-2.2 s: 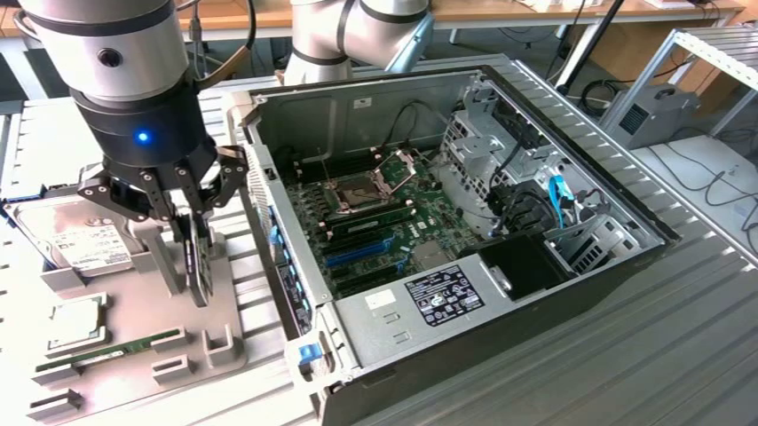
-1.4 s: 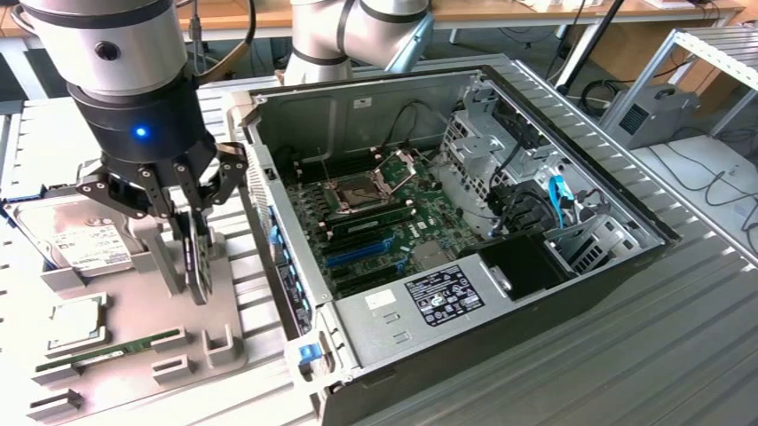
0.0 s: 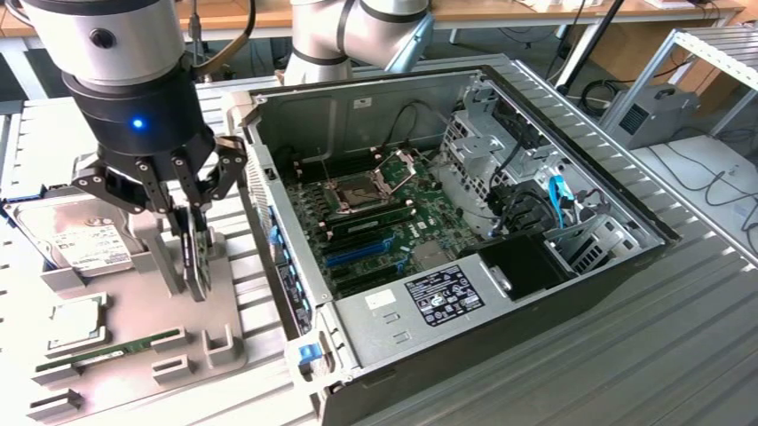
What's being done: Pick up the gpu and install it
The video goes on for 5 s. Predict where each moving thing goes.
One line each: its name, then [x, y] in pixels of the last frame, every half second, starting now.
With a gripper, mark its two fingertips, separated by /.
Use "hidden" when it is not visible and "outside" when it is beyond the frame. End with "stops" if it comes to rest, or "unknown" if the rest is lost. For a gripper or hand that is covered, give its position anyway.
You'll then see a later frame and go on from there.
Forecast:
graphics card: [195, 247] [195, 246] [195, 244] [194, 243] [194, 241] [193, 240] [193, 238] [192, 237] stops

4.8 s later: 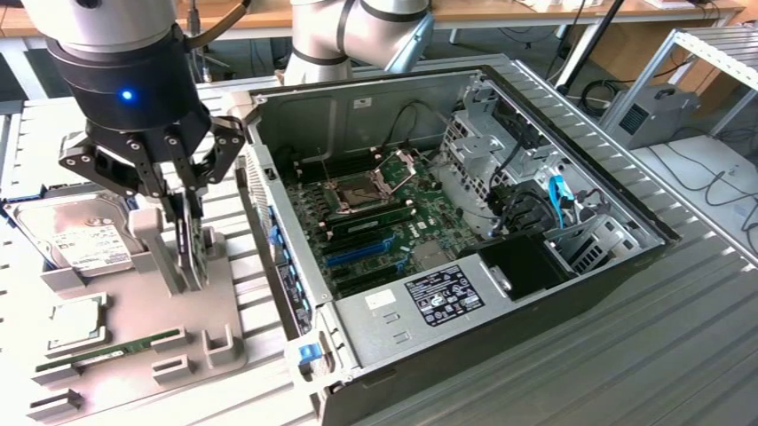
graphics card: [191, 233] [190, 231] [190, 229] [189, 227] [189, 226] [187, 220] [183, 208] [180, 197] [182, 189] [191, 186] [199, 184]
gripper: [197, 213]/[179, 216] [196, 210]/[178, 213] [196, 208]/[177, 212] [195, 207]/[177, 210] [195, 205]/[176, 209] [194, 204]/[176, 207] [190, 192]/[171, 196] [185, 175]/[165, 179] [188, 167]/[168, 170] [197, 165]/[178, 168] [205, 164]/[185, 167]

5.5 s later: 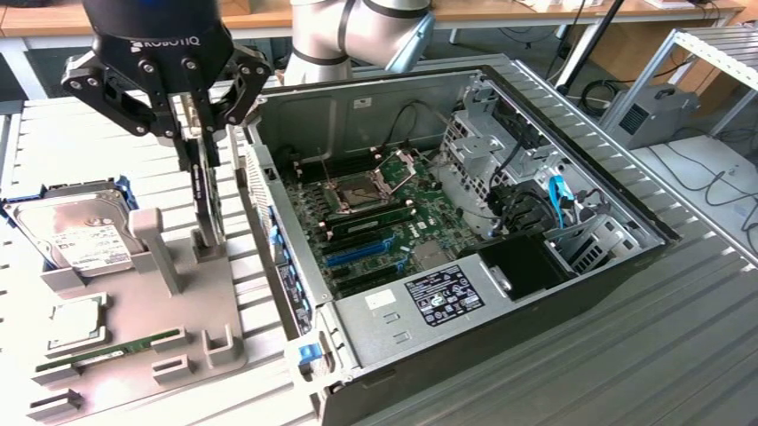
graphics card: [207, 181] [213, 179] [218, 176] [224, 175] [231, 174] [237, 172] [242, 171] [247, 170] [252, 169] [257, 168] [263, 167]
gripper: [212, 162]/[192, 165] [217, 161]/[198, 164] [223, 160]/[204, 163] [228, 159]/[209, 162] [235, 158]/[216, 161] [242, 157]/[224, 159] [248, 156]/[229, 158] [254, 154]/[235, 157] [259, 153]/[241, 156] [264, 152]/[246, 155] [270, 151]/[252, 154]

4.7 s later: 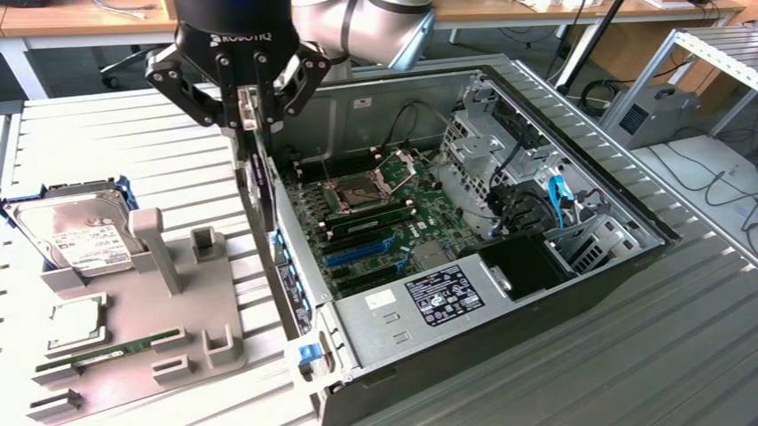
graphics card: [259, 168] [266, 167] [272, 165] [279, 164] [287, 163] [292, 163] [297, 162] [302, 162] [307, 161] [311, 160] [316, 159]
gripper: [266, 152]/[248, 155] [272, 151]/[254, 154] [278, 150]/[260, 153] [284, 149]/[266, 151] [291, 147]/[274, 150] [296, 147]/[279, 149] [300, 146]/[284, 148] [305, 145]/[288, 147] [309, 144]/[292, 147] [313, 143]/[297, 146] [317, 143]/[301, 145]

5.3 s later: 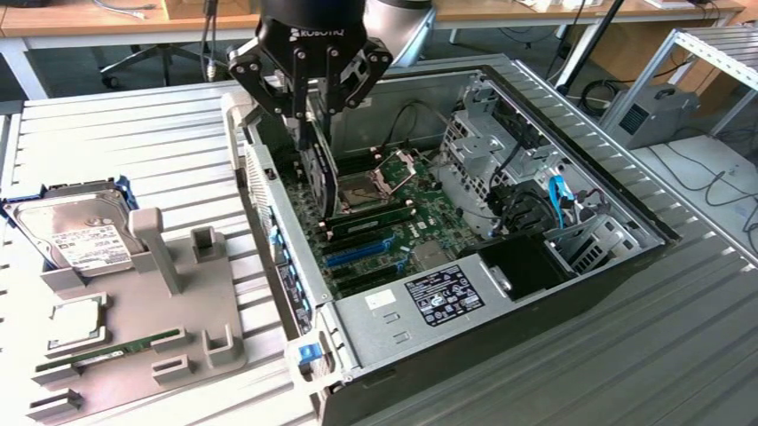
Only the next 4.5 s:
graphics card: [320, 159] [324, 158] [329, 157] [333, 156] [338, 156] [343, 155] [347, 155] [350, 154] [354, 153] [358, 153]
gripper: [321, 142]/[305, 144] [326, 141]/[310, 144] [330, 140]/[314, 143] [334, 139]/[319, 142] [339, 139]/[324, 141] [344, 138]/[328, 140] [347, 137]/[332, 140] [351, 137]/[335, 139] [354, 136]/[339, 139] [357, 136]/[342, 138]

